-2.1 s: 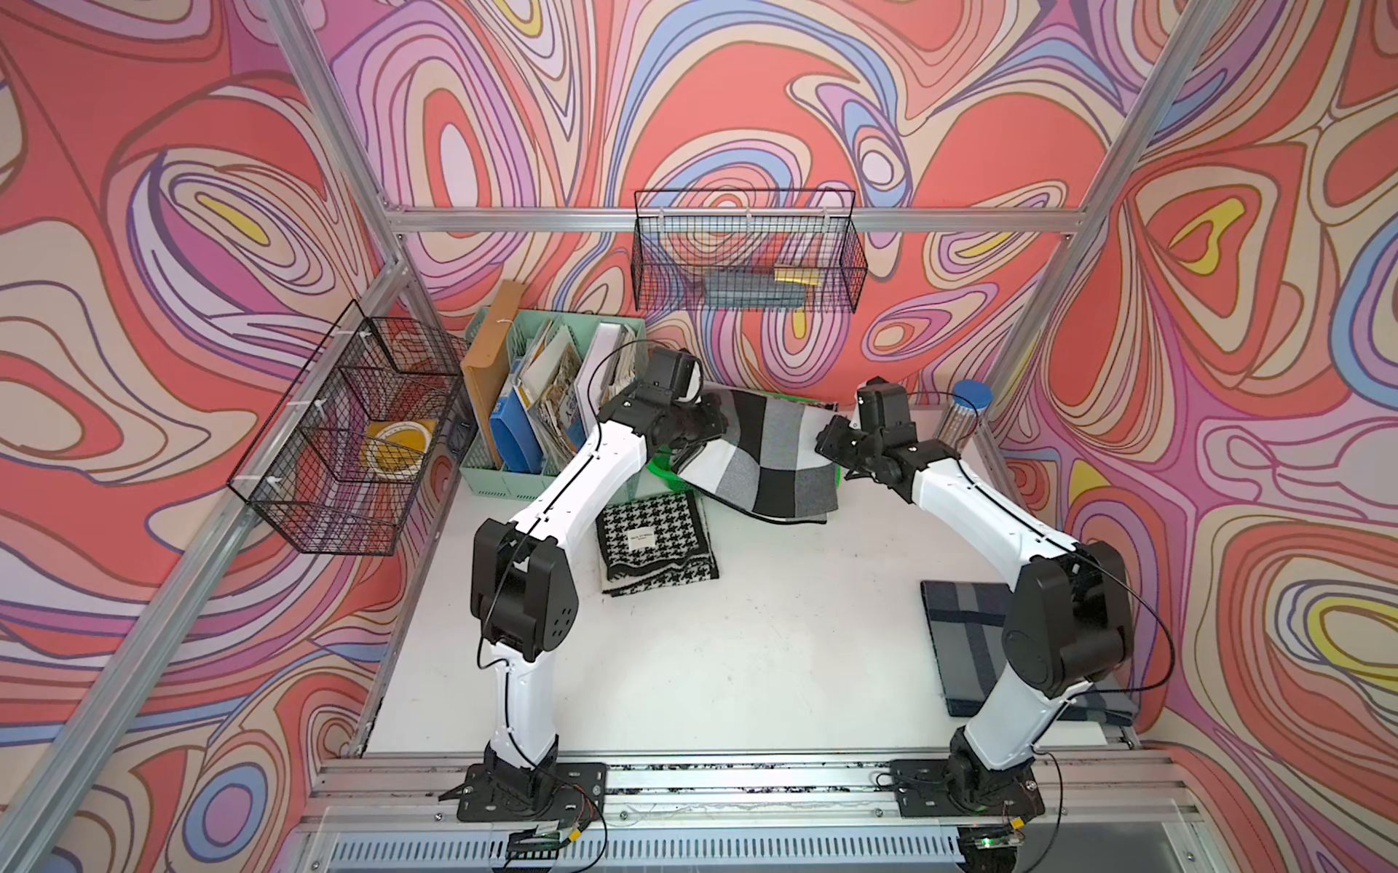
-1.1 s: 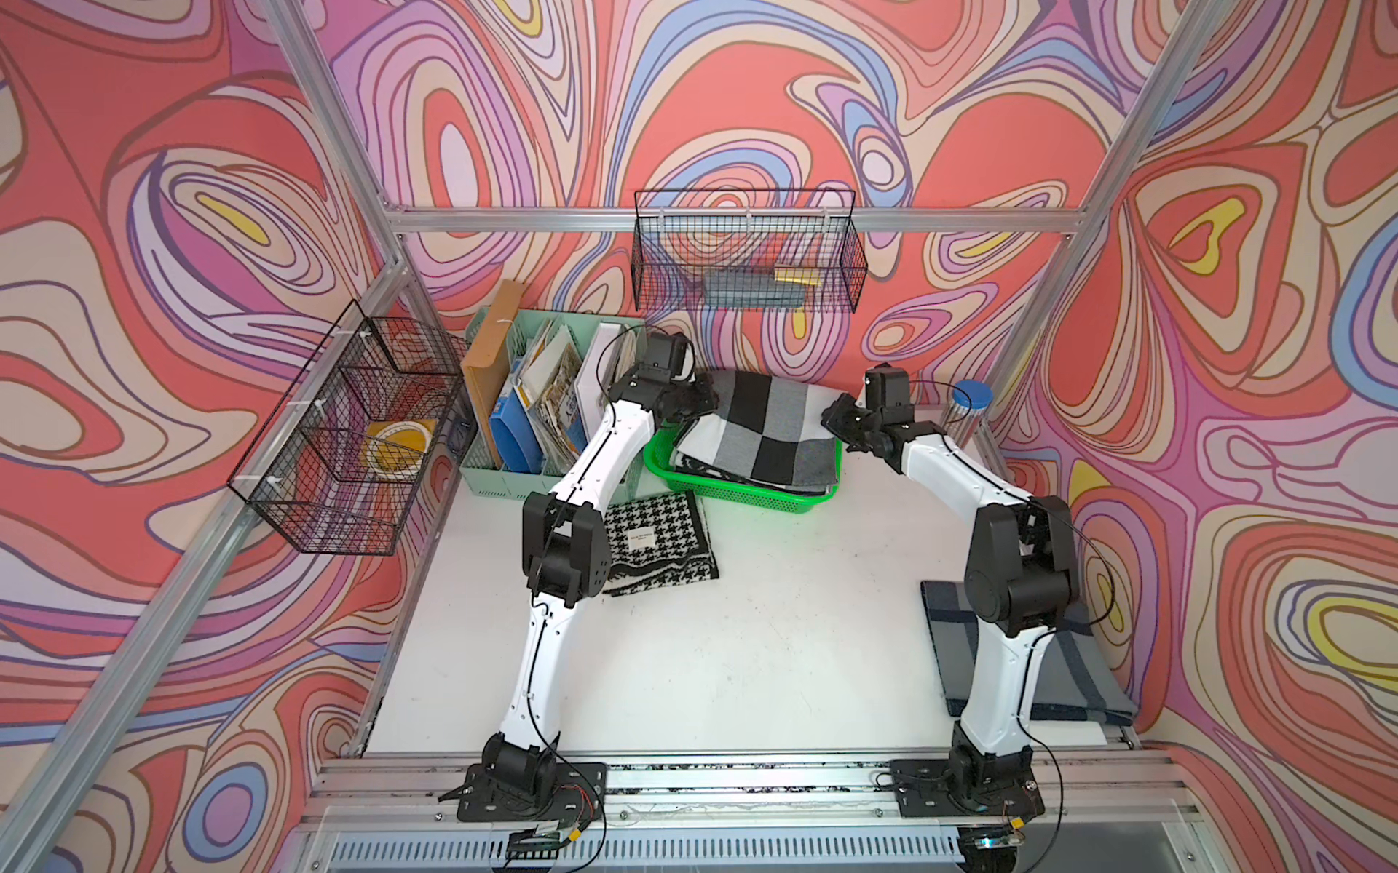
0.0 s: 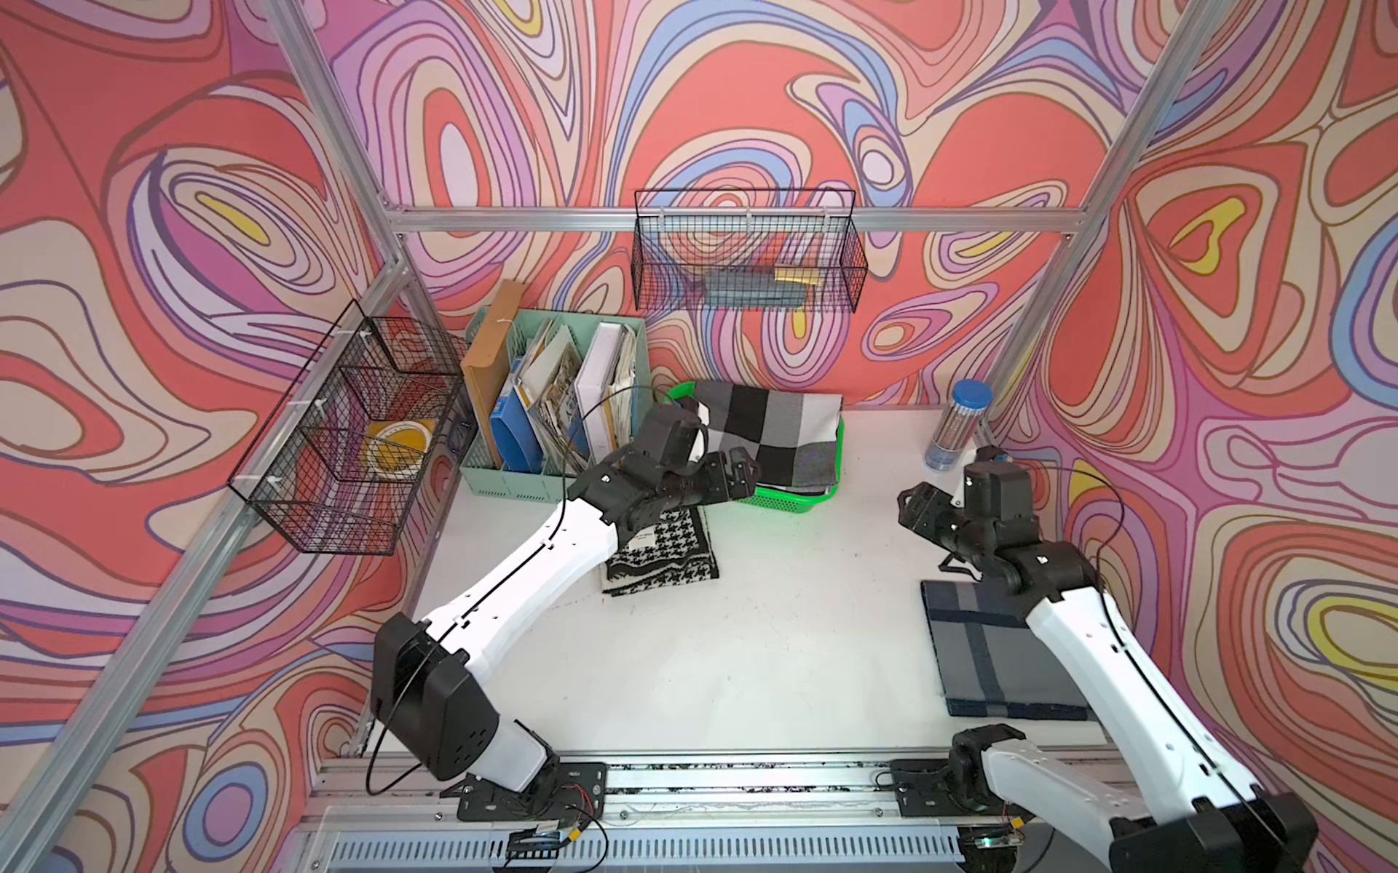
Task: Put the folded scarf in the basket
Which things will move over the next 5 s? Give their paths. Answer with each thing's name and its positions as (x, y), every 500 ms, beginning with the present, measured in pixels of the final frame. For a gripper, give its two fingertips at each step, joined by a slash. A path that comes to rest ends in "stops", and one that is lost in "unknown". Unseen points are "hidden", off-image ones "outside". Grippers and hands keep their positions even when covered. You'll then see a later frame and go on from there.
navy and grey plaid scarf: (1020, 650) (1020, 650) (1020, 650) (1020, 650) (1020, 650) (1020, 650) (1020, 650) (1020, 650) (1020, 650) (992, 648) (866, 656)
robot's left gripper: (709, 481)/(759, 470) (759, 558)/(812, 556) (824, 636)/(878, 639) (877, 672)/(930, 675) (884, 684)/(938, 686) (880, 683)/(934, 684) (873, 688)/(928, 686) (906, 683)/(958, 679) (942, 680)/(971, 675) (926, 667)/(928, 667) (781, 672)/(783, 672)
robot's right gripper: (903, 497)/(938, 516) (923, 560)/(958, 579) (919, 568)/(952, 588) (925, 571)/(958, 591) (925, 574)/(958, 595) (924, 576)/(957, 597) (925, 575)/(958, 597) (936, 574)/(969, 597) (976, 573)/(1006, 602) (981, 578)/(1012, 609) (950, 579)/(983, 607)

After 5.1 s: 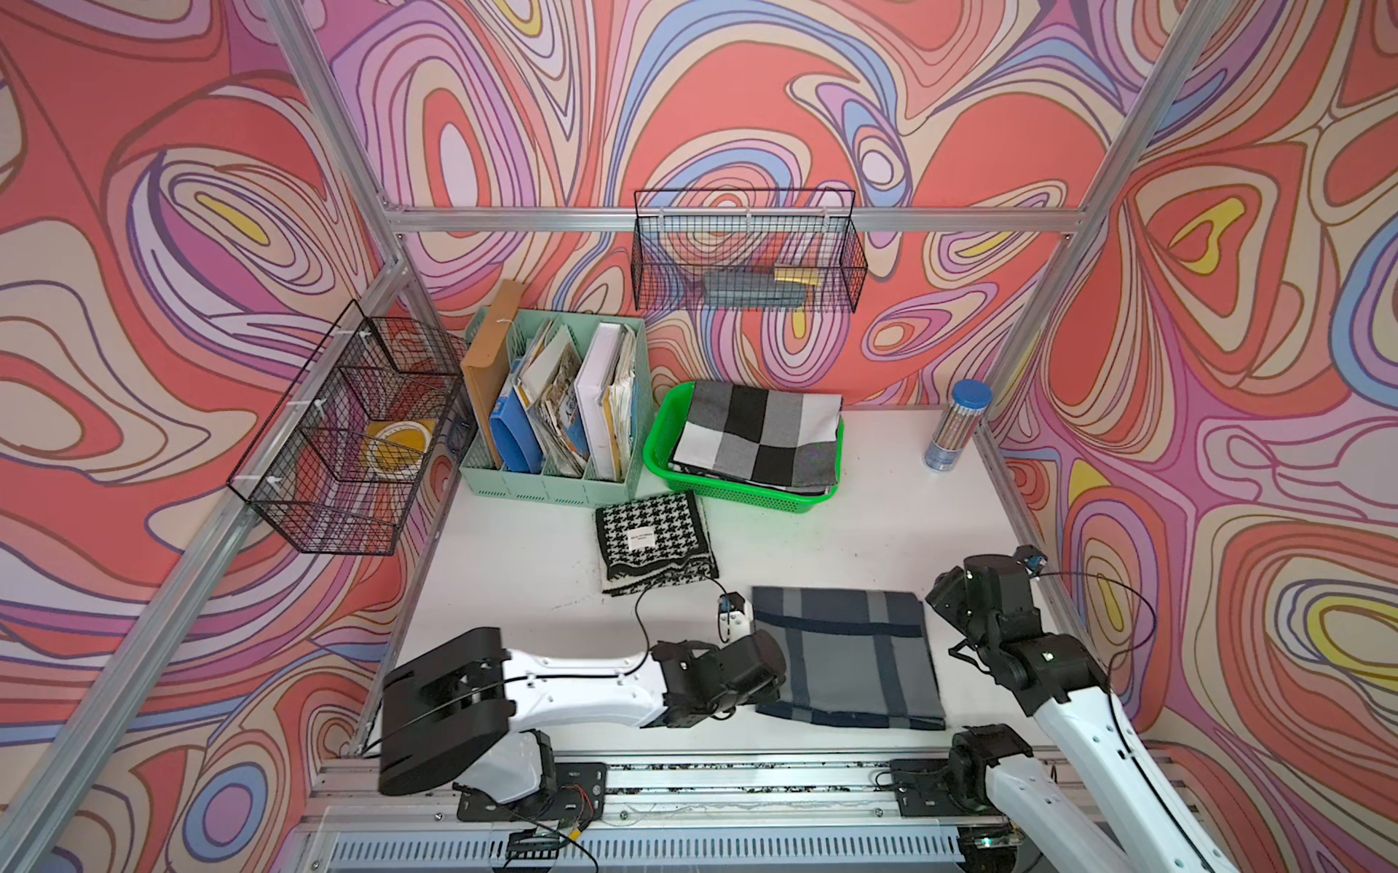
navy and grey plaid scarf: (847, 657) (775, 663) (775, 663) (775, 663) (775, 665) (774, 651) (778, 597) (782, 538) (776, 488) (777, 448) (762, 439)
robot's left gripper: (768, 672)/(769, 671) (642, 678)/(697, 663) (654, 657)/(706, 639) (665, 663)/(710, 648) (698, 661)/(712, 656) (703, 659)/(706, 658) (721, 592)/(724, 592) (733, 524)/(736, 524) (728, 470)/(731, 469) (735, 425)/(738, 424) (715, 409)/(718, 409)
robot's right gripper: (943, 580)/(976, 607) (879, 603)/(911, 623) (854, 610)/(884, 627) (834, 625)/(866, 637) (832, 631)/(834, 632) (831, 608)/(833, 608) (856, 563)/(858, 563) (854, 516)/(856, 516) (832, 460)/(834, 460) (824, 410)/(826, 411) (812, 411)/(814, 411)

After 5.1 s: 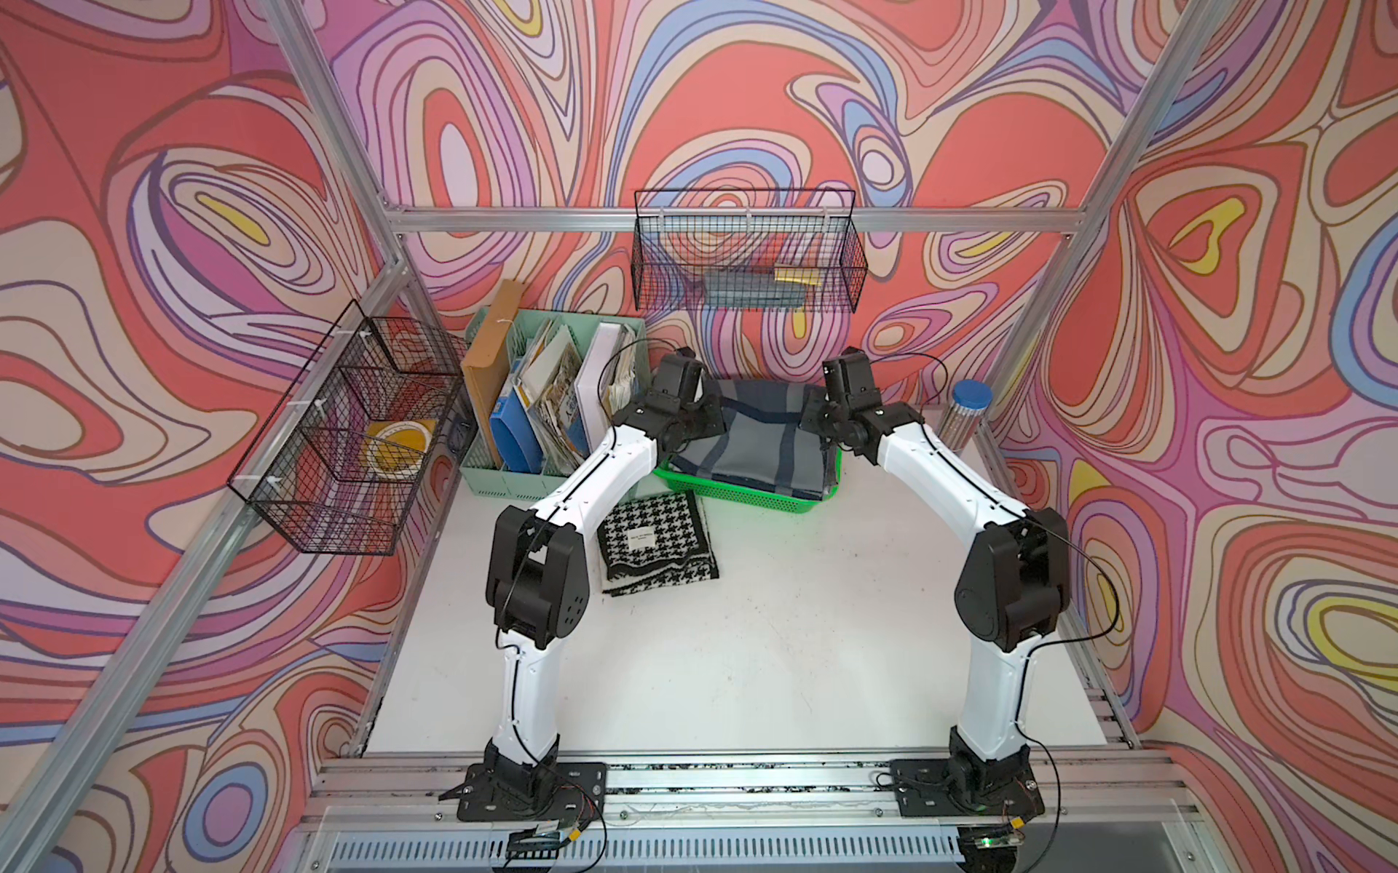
black and white houndstooth scarf: (655, 541) (655, 541) (655, 541) (655, 541) (655, 541) (655, 541) (655, 541) (655, 541) (655, 541) (655, 541) (676, 567)
robot's left gripper: (717, 414)/(720, 414) (714, 406)/(717, 406) (705, 408)/(736, 402) (711, 395)/(764, 389) (701, 494)/(754, 493) (618, 585)/(672, 576) (559, 632)/(615, 612) (544, 646)/(601, 621) (555, 652)/(611, 628) (562, 658)/(617, 633) (559, 665)/(612, 639)
robot's right gripper: (814, 412)/(816, 412) (826, 408)/(828, 409) (810, 404)/(839, 415) (848, 384)/(882, 401) (852, 464)/(881, 483) (792, 534)/(821, 547) (715, 578)/(747, 585) (686, 578)/(719, 584) (693, 547)/(726, 559) (693, 535)/(719, 547) (701, 562)/(702, 563)

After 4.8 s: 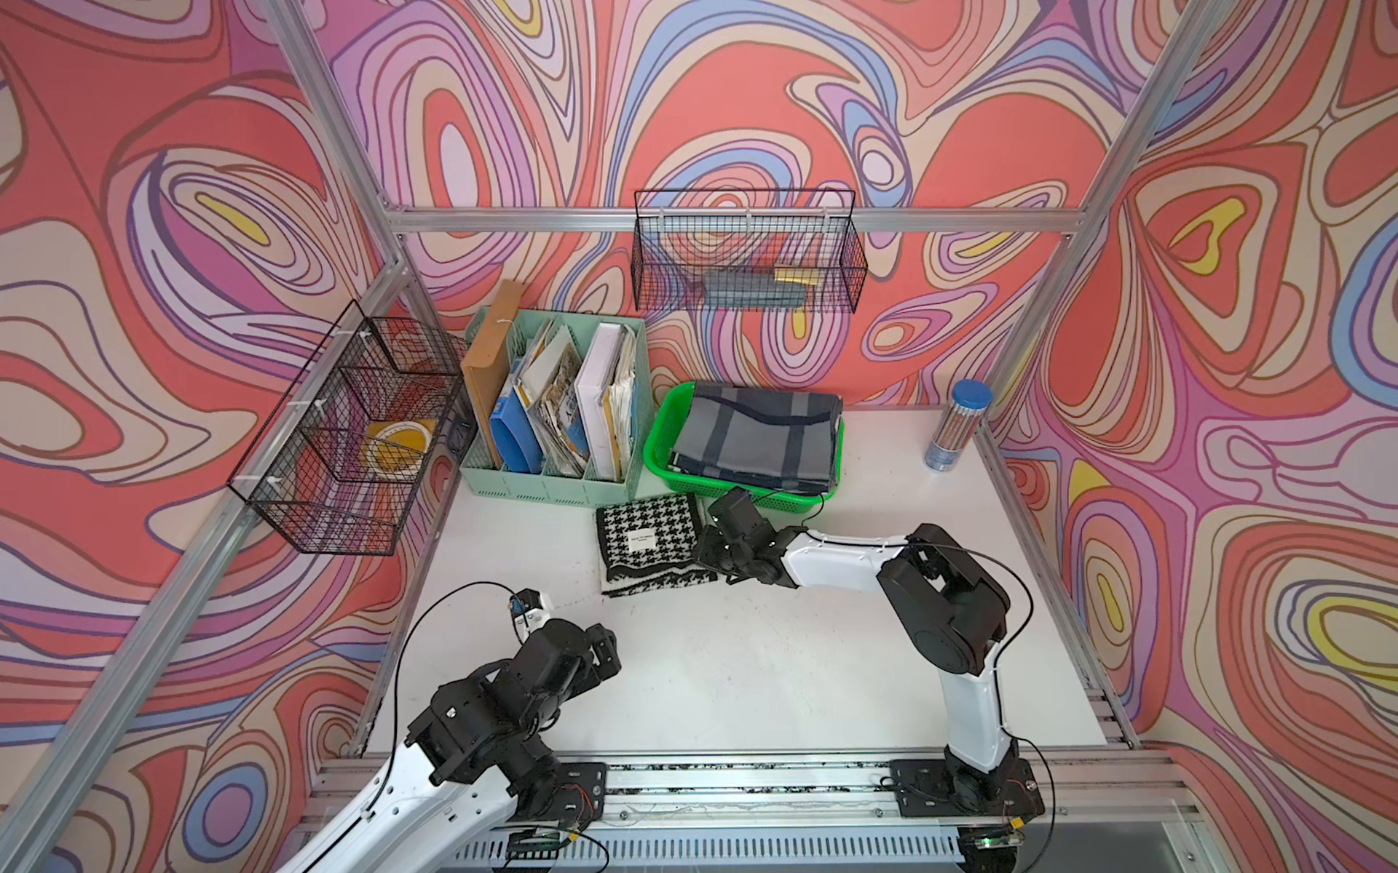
black and white houndstooth scarf: (655, 541) (699, 596) (767, 635) (767, 635) (767, 635) (767, 634) (772, 624) (770, 573) (762, 500) (757, 434) (753, 419)
robot's left gripper: (559, 663)/(612, 637) (566, 665)/(617, 640) (624, 650)/(667, 630) (661, 657)/(701, 640) (686, 655)/(725, 640) (704, 657)/(729, 647) (723, 639)/(725, 638) (730, 588)/(733, 588) (734, 459)/(736, 458) (722, 404)/(724, 403) (716, 418)/(717, 417)
robot's right gripper: (695, 551)/(699, 553) (746, 601)/(747, 601) (820, 620)/(858, 635) (801, 601)/(838, 617) (798, 616)/(835, 631) (797, 630)/(820, 640) (810, 620)/(811, 621) (819, 582)/(821, 583) (799, 459)/(800, 459) (786, 410)/(787, 410) (784, 426)/(786, 427)

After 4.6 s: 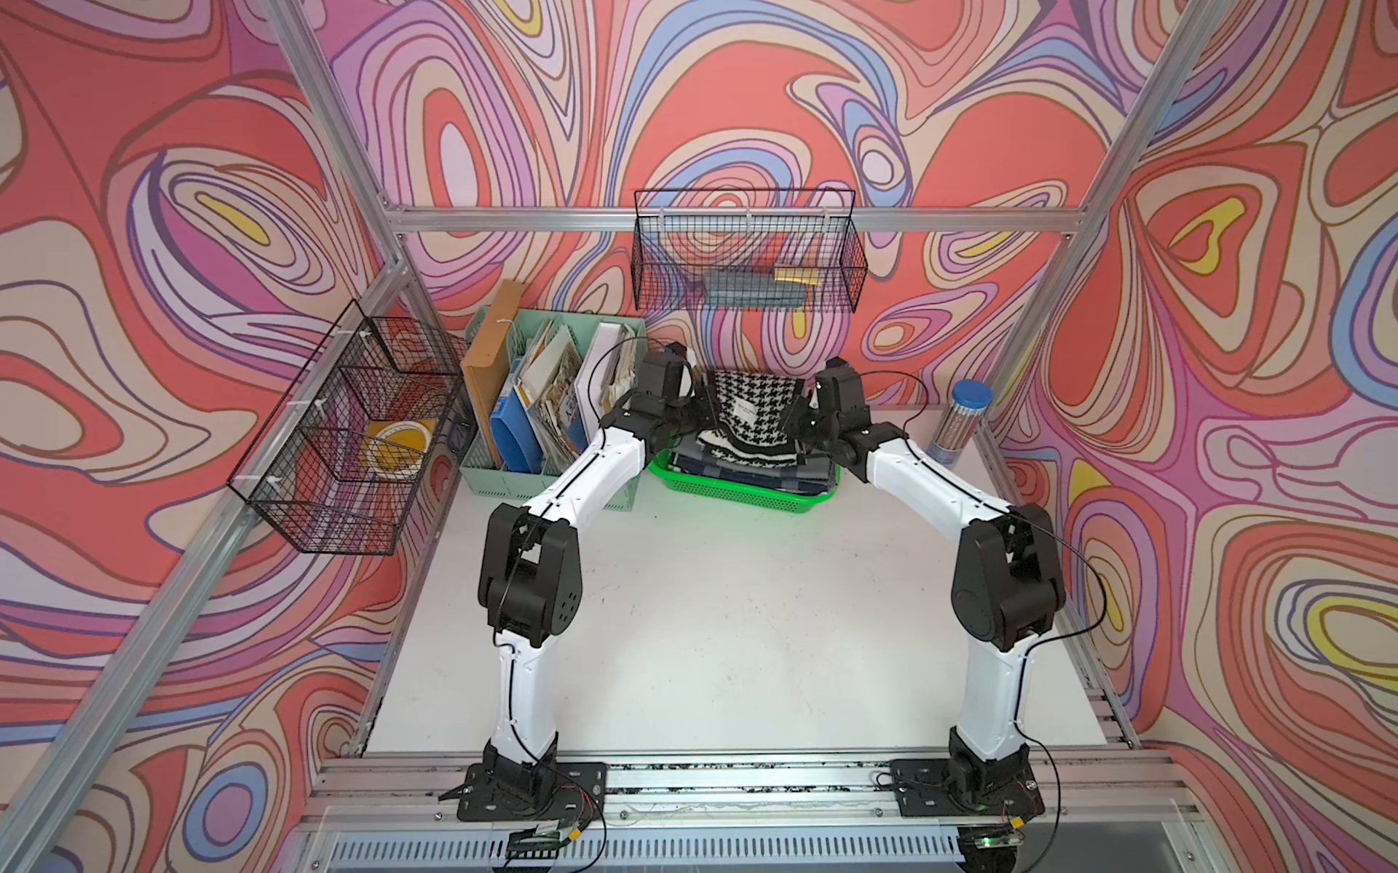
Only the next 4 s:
robot's left gripper: (721, 406)/(723, 406) (713, 423)/(715, 423) (693, 415)/(735, 404) (654, 477)/(704, 469) (546, 552)/(605, 541) (514, 563)/(576, 551) (516, 562)/(573, 554) (523, 541)/(579, 535) (528, 531)/(582, 527)
robot's right gripper: (785, 413)/(786, 414) (785, 427)/(786, 427) (782, 406)/(806, 418) (852, 435)/(880, 451) (887, 490)/(940, 509) (884, 513)/(943, 519) (880, 528)/(937, 531) (895, 508)/(949, 517) (889, 499)/(940, 506)

